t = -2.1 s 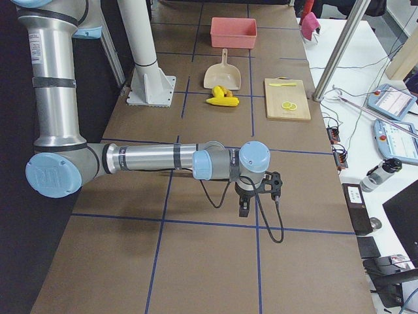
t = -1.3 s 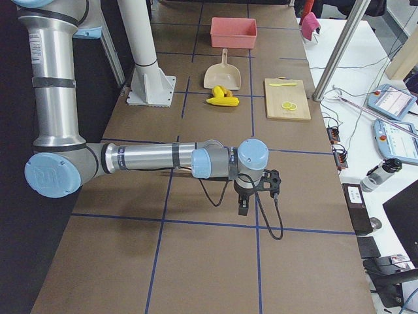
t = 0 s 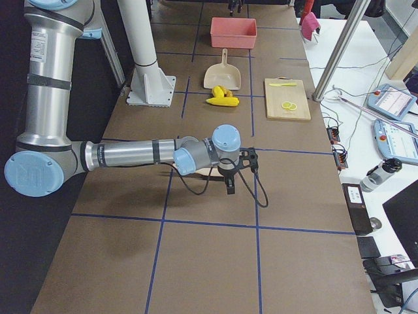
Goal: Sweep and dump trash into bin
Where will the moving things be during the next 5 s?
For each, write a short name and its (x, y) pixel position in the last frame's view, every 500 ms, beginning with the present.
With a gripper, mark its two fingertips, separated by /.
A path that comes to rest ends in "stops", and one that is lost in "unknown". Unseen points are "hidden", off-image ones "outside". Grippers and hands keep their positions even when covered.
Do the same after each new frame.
beige hand brush with black bristles: (206, 173) (206, 173) (206, 173) (206, 173) (207, 167) (210, 151) (212, 137) (214, 129) (217, 121) (215, 117) (211, 114)
robot's left gripper: (237, 14)/(230, 17) (237, 36)/(226, 38) (234, 41)/(223, 43) (233, 42)/(222, 45) (233, 42)/(222, 45) (232, 44)/(220, 45) (233, 47)/(220, 47) (229, 53)/(216, 52) (227, 58)/(214, 56) (229, 60)/(217, 59) (227, 61)/(219, 60)
robot's right gripper: (226, 169)/(229, 189) (204, 152)/(205, 170) (195, 157)/(195, 174) (189, 160)/(187, 175) (184, 168)/(183, 175) (186, 154)/(186, 158) (190, 134)/(190, 139) (196, 121)/(196, 125) (197, 119)/(197, 123) (195, 119)/(196, 122) (192, 114)/(193, 118)

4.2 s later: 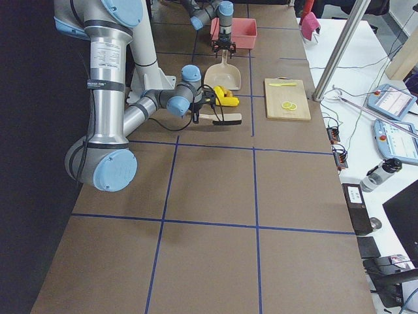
beige hand brush with black bristles: (217, 118) (213, 116) (209, 113) (205, 110) (204, 109) (204, 108) (206, 106) (208, 100) (210, 94) stops
beige dustpan: (223, 73) (223, 73) (224, 74) (224, 74) (224, 75) (224, 76) (224, 77) (224, 80) (223, 83) (224, 84) (228, 80)
yellow corn cob: (223, 101) (223, 101) (223, 101) (223, 101) (223, 101) (223, 101) (223, 101) (224, 96) (226, 90) (226, 88) (230, 84)
rounded yellow toy vegetable: (217, 92) (217, 92) (217, 92) (217, 92) (217, 92) (217, 92) (218, 93) (216, 89) (215, 85) (216, 84) (219, 81)
orange-brown toy ginger root: (227, 92) (227, 92) (227, 92) (227, 92) (227, 92) (227, 92) (227, 92) (226, 88) (226, 85) (227, 84) (230, 79)
robot's left gripper: (229, 58)/(216, 58) (229, 60)/(218, 60) (226, 61)/(221, 61) (226, 61)/(222, 61) (227, 61)/(222, 61) (227, 63)/(222, 62) (227, 63)/(222, 64) (224, 67)/(220, 67) (224, 69)/(219, 69) stops
robot's right gripper: (196, 119)/(197, 123) (195, 117)/(195, 121) (190, 112)/(191, 116) (186, 109)/(186, 113) (184, 105)/(184, 108) (185, 104)/(185, 107) (187, 104)/(186, 108) (190, 98)/(190, 101) (191, 92)/(191, 95) (192, 89)/(191, 92) (196, 86)/(196, 89)

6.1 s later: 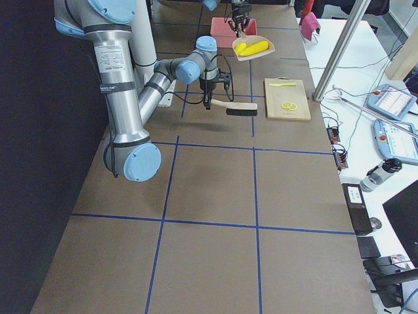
beige dustpan: (251, 45) (249, 29) (246, 12) (243, 8) (239, 7) (237, 7) (238, 7) (238, 7) (235, 22) (230, 42) (224, 63)
yellow corn cob: (255, 48) (251, 31) (248, 14) (243, 17) (239, 25) hidden hidden hidden hidden hidden hidden
rounded yellow toy vegetable: (240, 48) (238, 31) (236, 14) (233, 9) (230, 9) (229, 13) (224, 22) (220, 32) hidden hidden hidden
orange-brown toy ginger root: (250, 45) (247, 28) (245, 11) (244, 6) (242, 6) (233, 25) hidden hidden hidden hidden hidden
robot's left gripper: (241, 38)/(236, 39) (242, 15)/(238, 16) (239, 2)/(235, 3) outside outside outside outside outside outside (232, 26)/(227, 26) (225, 51)/(220, 50)

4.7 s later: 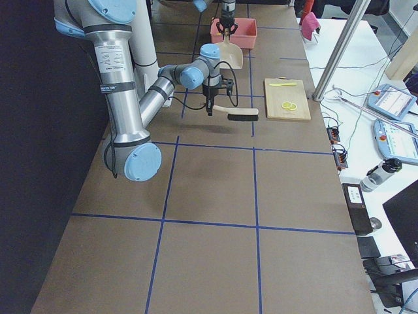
beige hand brush with black bristles: (234, 113) (236, 114) (236, 114) (236, 114) (236, 114) (236, 114) (236, 115) (233, 126) (227, 144) (222, 160) (218, 173)
beige dustpan: (227, 52) (221, 72) (221, 75) stops
robot's left gripper: (228, 40)/(223, 40) (222, 57)/(217, 56) (222, 60)/(217, 60) (223, 60)/(219, 60) (223, 61)/(219, 60) (224, 60)/(219, 60) (228, 58)/(215, 57) (231, 46)/(218, 47) (239, 30)/(226, 32) (244, 15)/(232, 18) (245, 8)/(232, 11)
robot's right gripper: (210, 112)/(210, 115) (212, 112)/(212, 116) (213, 112)/(213, 116) (213, 112)/(213, 116) (213, 113)/(213, 116) (213, 112)/(213, 116) (213, 113)/(213, 116) (212, 120)/(212, 124) (206, 139)/(206, 142) (199, 162)/(198, 167) (193, 177)/(192, 182)

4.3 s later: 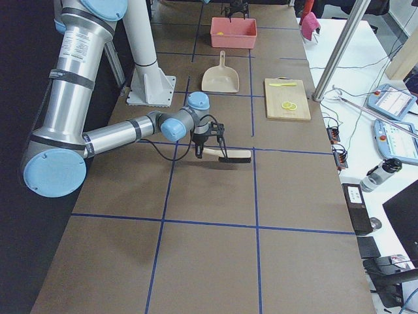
beige hand brush with black bristles: (224, 155) (219, 168) (215, 181) (210, 182) stops
robot's left gripper: (243, 20)/(230, 22) (245, 9)/(232, 11) (245, 8)/(233, 10) (245, 8)/(233, 11) (245, 8)/(233, 11) (245, 8)/(233, 11) (246, 5)/(233, 8) outside outside outside outside
robot's right gripper: (200, 153)/(200, 157) (195, 174)/(195, 179) (190, 179)/(189, 184) (188, 178)/(187, 183) (185, 177)/(184, 182) (186, 171)/(185, 184) (199, 167)/(195, 185) (204, 175)/(200, 195) (214, 180)/(213, 201) (221, 180)/(221, 202) (221, 183)/(222, 205)

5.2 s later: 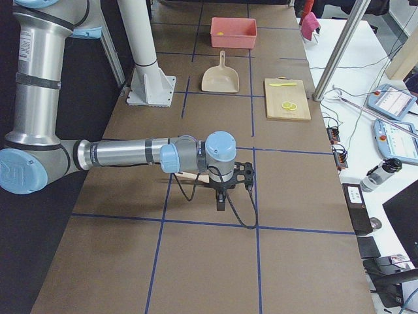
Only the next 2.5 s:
robot's right gripper: (221, 185)/(221, 207) (218, 189)/(220, 212) stops

